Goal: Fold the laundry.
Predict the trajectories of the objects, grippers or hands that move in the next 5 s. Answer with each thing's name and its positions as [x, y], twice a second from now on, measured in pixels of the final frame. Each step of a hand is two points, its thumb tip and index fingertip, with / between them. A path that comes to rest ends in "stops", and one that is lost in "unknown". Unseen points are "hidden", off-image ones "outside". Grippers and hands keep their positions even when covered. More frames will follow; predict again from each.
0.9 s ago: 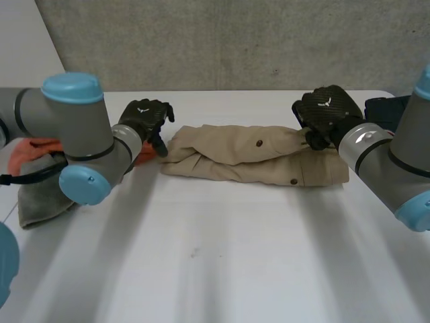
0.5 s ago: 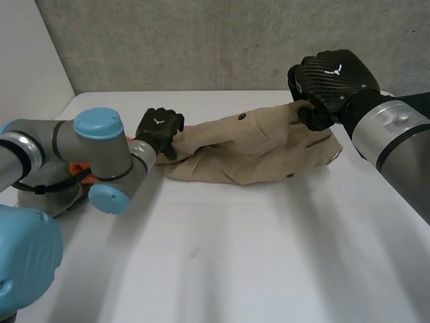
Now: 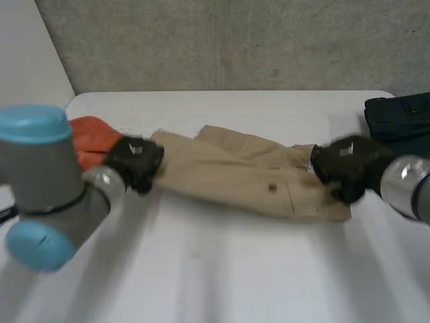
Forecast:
tan shorts: [252, 175] [246, 190] [240, 196] [236, 191] [234, 187] [238, 130] [243, 86] [239, 181] [241, 227] [241, 225] [240, 223]
left robot hand: [146, 191]/[156, 175] [151, 197]/[161, 169] [155, 203]/[164, 173] [160, 208]/[164, 189] [164, 215]/[169, 199] [167, 219]/[176, 200] outside [145, 246]/[167, 213] [159, 245]/[192, 198] [189, 177]/[199, 162] [166, 200]/[177, 186]
right robot hand: [335, 194]/[322, 181] [315, 221]/[301, 189] [300, 218]/[286, 182] [290, 172]/[282, 151] [283, 146]/[277, 134] [280, 148]/[275, 136] outside [328, 222]/[321, 210] [351, 264]/[340, 252] [341, 258]/[331, 245] [338, 257]/[328, 244]

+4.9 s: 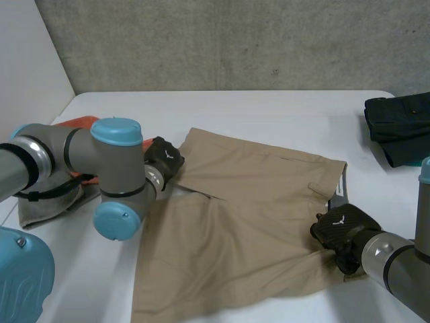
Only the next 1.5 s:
tan shorts: [239, 225] [243, 218] [247, 221] [253, 244]
left robot hand: [168, 184]/[177, 175] [159, 263]/[177, 229] [156, 321]/[177, 281] [169, 322]/[177, 316]
right robot hand: [339, 261]/[329, 248] [337, 242]/[327, 229] [345, 251]/[334, 238] [369, 314]/[356, 305]

